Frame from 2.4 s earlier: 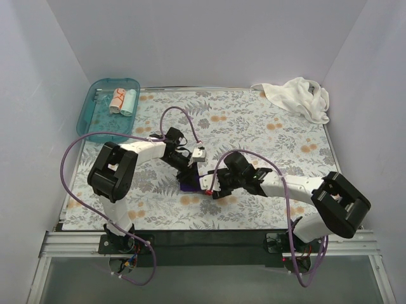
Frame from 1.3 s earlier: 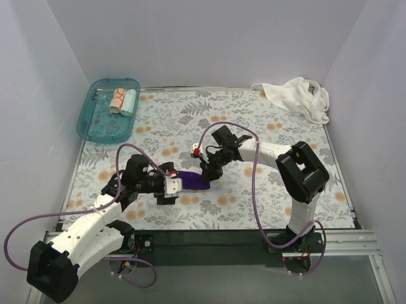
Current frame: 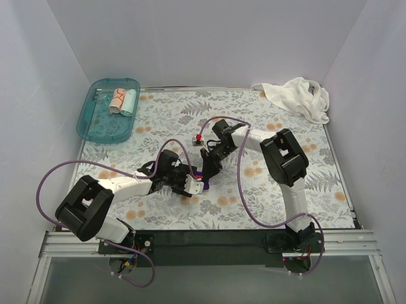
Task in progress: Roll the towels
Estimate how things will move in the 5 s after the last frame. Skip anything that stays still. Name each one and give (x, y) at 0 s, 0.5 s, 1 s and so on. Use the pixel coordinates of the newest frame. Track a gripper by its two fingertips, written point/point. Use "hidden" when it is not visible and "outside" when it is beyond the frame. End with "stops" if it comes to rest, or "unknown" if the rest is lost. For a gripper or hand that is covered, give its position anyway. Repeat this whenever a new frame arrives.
purple rolled towel: (190, 181) (189, 183) (175, 163) (128, 120) (99, 95) hidden hidden hidden (108, 103) stops
robot's left gripper: (194, 174)/(192, 187) (194, 176)/(193, 185) (177, 166)/(180, 173) (111, 86)/(119, 89) (89, 90)/(98, 91) (94, 96)/(102, 97) (103, 98)/(110, 99) (102, 102)/(110, 103) (96, 99)/(112, 100) (93, 84)/(102, 86) (96, 106)/(99, 106)
robot's right gripper: (202, 181)/(202, 179) (208, 178)/(209, 169) (241, 159)/(247, 149) (249, 168)/(256, 160) (248, 171)/(255, 164) (247, 174)/(254, 168) stops

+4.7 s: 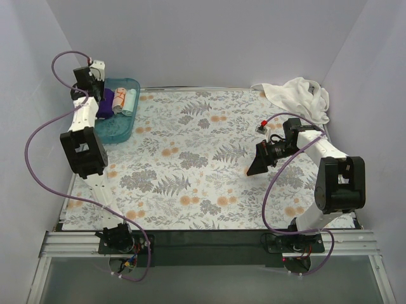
large white towel: (297, 99) (297, 99) (297, 99) (297, 99) (297, 99) (297, 99) (271, 119) (208, 170) (211, 167) stops
robot's left gripper: (96, 94)/(99, 94) (97, 108)/(102, 109) (95, 104)/(104, 105) (77, 67)/(103, 74) (94, 106)/(118, 113) (93, 106)/(116, 113) (103, 109)/(125, 119) (124, 125)/(139, 134) (153, 166)/(158, 173) (149, 168)/(155, 177) (150, 170)/(155, 177)
robot's right gripper: (247, 173)/(253, 168) (247, 173)/(253, 168) (247, 173)/(253, 168) (271, 117)/(288, 107) (288, 97)/(308, 93) (293, 108)/(294, 108) (238, 136)/(238, 135) (220, 152)/(231, 141) (257, 127)/(270, 121) (250, 129)/(264, 124) (247, 130)/(254, 127)

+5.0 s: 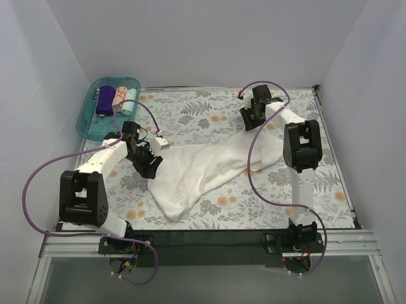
large white towel: (211, 167) (223, 157) (232, 152) (237, 151) (242, 151) (240, 152) (234, 153) (228, 154) (226, 167) (224, 163) (224, 161)
robot's left gripper: (150, 170)/(155, 177) (164, 168)/(165, 169) (162, 149)/(168, 158) (172, 176)/(172, 194) (198, 186)/(192, 198) (194, 177)/(193, 179) (163, 115)/(164, 117) (123, 109)/(125, 111) (150, 123)/(151, 124) (148, 116)/(155, 121) (148, 143)/(153, 149)
robot's right gripper: (248, 130)/(252, 127) (275, 126)/(276, 126) (295, 121)/(297, 120) (310, 113)/(312, 113) (310, 116)/(311, 115) (309, 118)/(310, 117) (317, 94)/(319, 94) (338, 111)/(340, 110) (299, 125)/(301, 124) (290, 114)/(304, 112) (296, 147)/(304, 143)

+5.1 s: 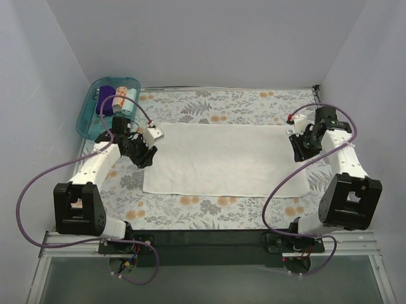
robot's left gripper: (148, 157)/(152, 163) (146, 180)/(148, 184) (144, 187)/(146, 190) (146, 181)/(147, 183) (146, 183)/(148, 186) (158, 188)/(160, 192) (154, 191)/(155, 193) (151, 188)/(152, 191) (159, 145)/(161, 148) (158, 139)/(159, 139) (146, 130)/(148, 131)
robot's right gripper: (296, 160)/(302, 157) (297, 186)/(299, 184) (297, 178)/(299, 177) (294, 167)/(296, 166) (300, 179)/(302, 178) (302, 175)/(305, 173) (307, 185)/(309, 183) (307, 187)/(310, 185) (300, 137)/(304, 136) (295, 136)/(298, 135) (289, 130)/(291, 130)

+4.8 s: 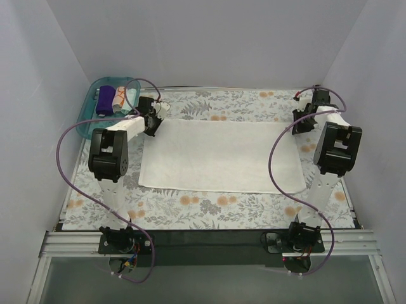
robot's left gripper: (150, 132)/(152, 133) (150, 131)/(153, 134) (153, 135)/(158, 140) (154, 154)/(159, 159) (154, 154)/(159, 159) (155, 153)/(159, 159) (154, 155)/(159, 161) (152, 167)/(155, 171) (145, 180)/(147, 182) (148, 177)/(152, 180) (155, 118)/(161, 124)
robot's right gripper: (292, 134)/(294, 133) (282, 127)/(292, 126) (295, 157)/(304, 154) (294, 181)/(305, 180) (290, 178)/(297, 179) (294, 176)/(297, 176) (299, 179)/(303, 180) (291, 183)/(294, 183) (296, 186)/(299, 186) (297, 172)/(305, 171) (295, 112)/(304, 111)

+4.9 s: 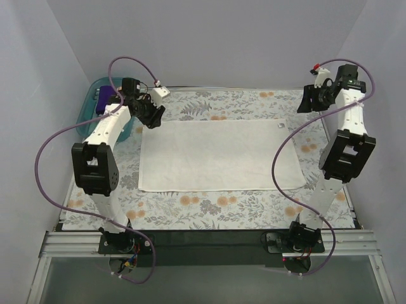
robot's left gripper: (155, 119)/(160, 124) (153, 108)/(160, 114) (149, 112)/(159, 119) (144, 112)/(151, 116) (147, 117)/(153, 121) (147, 118)/(149, 120) (145, 118)/(151, 123) (146, 123)/(148, 124) (147, 121)/(148, 122) (133, 120)/(133, 122) (136, 160)/(137, 161)
robot's right gripper: (297, 111)/(306, 110) (277, 117)/(286, 115) (282, 120)/(286, 119) (282, 119)/(283, 119) (282, 119)/(283, 119) (282, 119)/(283, 119) (282, 119)/(283, 119) (282, 119)/(283, 119) (290, 109)/(291, 109) (296, 114)/(297, 114) (301, 146)/(302, 146)

